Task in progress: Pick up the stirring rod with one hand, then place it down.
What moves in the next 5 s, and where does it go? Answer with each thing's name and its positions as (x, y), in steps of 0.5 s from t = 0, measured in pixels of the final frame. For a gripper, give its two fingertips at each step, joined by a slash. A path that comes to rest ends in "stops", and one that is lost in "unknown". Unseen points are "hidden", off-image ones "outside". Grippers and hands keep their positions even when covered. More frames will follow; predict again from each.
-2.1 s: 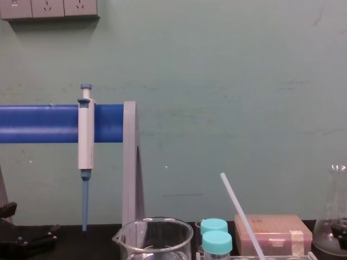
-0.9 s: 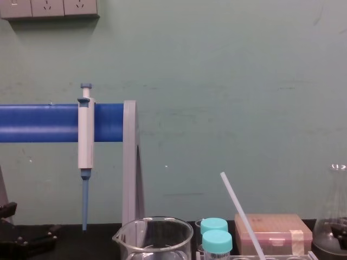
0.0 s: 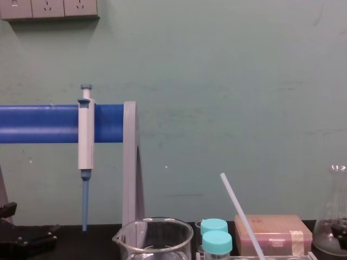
translucent white stirring rod: (253, 239) (253, 239) (253, 239) (253, 239) (253, 239) (253, 239) (253, 239) (254, 229) (255, 218) (261, 195) (274, 155)
right black gripper: (332, 229)/(346, 219) (303, 201)/(334, 196) (242, 173)/(272, 169) (211, 195)/(240, 187) (211, 199)/(238, 192) (211, 203)/(235, 197) (217, 202)/(227, 200) (221, 191)/(228, 189) (225, 177)/(230, 175) (235, 152)/(241, 150) (252, 111)/(258, 109)

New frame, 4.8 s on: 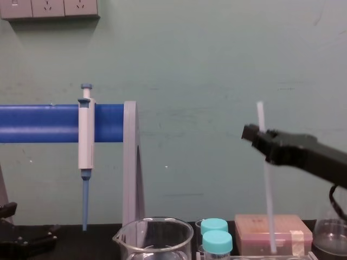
translucent white stirring rod: (267, 177) (284, 122) (288, 126) (288, 129) (286, 132) (285, 132) (284, 133) (284, 133) stops
right black gripper: (245, 133)/(250, 131) (264, 77)/(270, 76) (267, 82)/(274, 80) (267, 85)/(274, 83) (266, 88)/(272, 86) (264, 89)/(271, 87) stops

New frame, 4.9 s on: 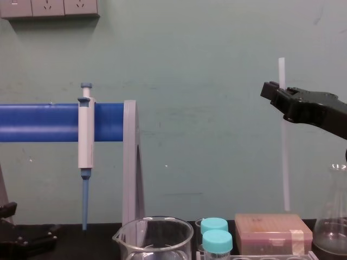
translucent white stirring rod: (284, 134) (281, 139) (275, 162) (269, 185) (267, 202) (267, 220) (267, 233) (268, 236) (254, 237) (253, 240) (253, 240)
right black gripper: (263, 90)/(269, 88) (261, 93)/(267, 91) (254, 115)/(260, 112) (247, 136)/(254, 134) (246, 152)/(252, 150) (245, 171)/(252, 168) (244, 184)/(251, 182) (244, 187)/(250, 185) (236, 188)/(252, 183) (231, 190)/(256, 182) (240, 174)/(271, 167)

